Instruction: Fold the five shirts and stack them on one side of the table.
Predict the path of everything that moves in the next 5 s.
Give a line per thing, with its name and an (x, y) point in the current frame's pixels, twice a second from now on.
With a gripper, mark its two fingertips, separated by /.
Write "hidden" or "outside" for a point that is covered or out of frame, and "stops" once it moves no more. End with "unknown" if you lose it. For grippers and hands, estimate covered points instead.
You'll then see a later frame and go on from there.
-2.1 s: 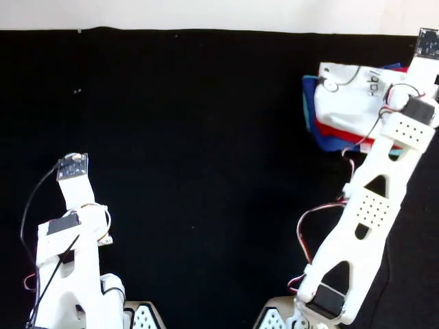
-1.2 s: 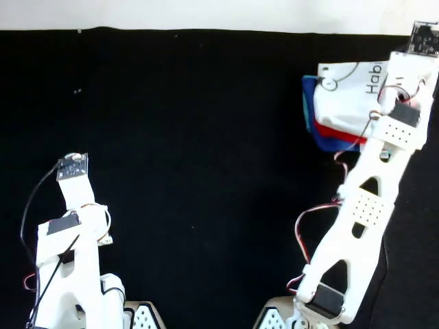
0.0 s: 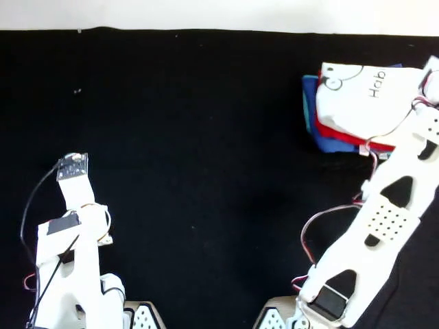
white printed shirt: (372, 106) (375, 113) (375, 114) (377, 116) (383, 120) (385, 120) (382, 117) (378, 115) stops
left gripper: (91, 223)/(97, 222) (91, 223)/(97, 222) (91, 223)/(97, 222) (91, 223)/(97, 222) (91, 223)/(97, 222) (91, 223)/(97, 222) (91, 223)/(97, 222) (91, 223)/(97, 222) (91, 223)/(97, 222) (89, 221)/(96, 220) (87, 215)/(93, 215)
right gripper: (419, 105)/(431, 110) (419, 119)/(429, 125) (412, 101)/(423, 106) (347, 98)/(357, 100) (344, 107)/(353, 108) (345, 105)/(353, 106) (340, 102)/(349, 103) (335, 100)/(344, 100) (358, 85)/(367, 86) (397, 76)/(406, 79) (401, 103)/(410, 107)

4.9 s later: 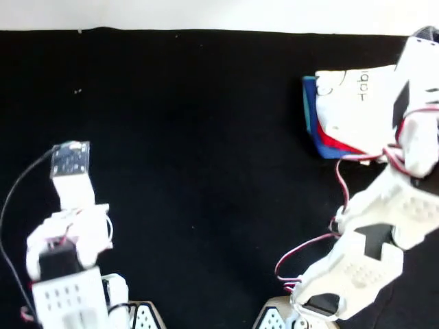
left gripper: (85, 212)/(92, 212) (92, 225)/(99, 224) (105, 234)/(112, 233) (111, 236)/(118, 236) (111, 236)/(118, 236) (114, 237)/(121, 237) (117, 237)/(124, 237) stops
right gripper: (409, 88)/(418, 92) (368, 164)/(377, 166) (326, 222)/(334, 223) (308, 239)/(316, 240) stops

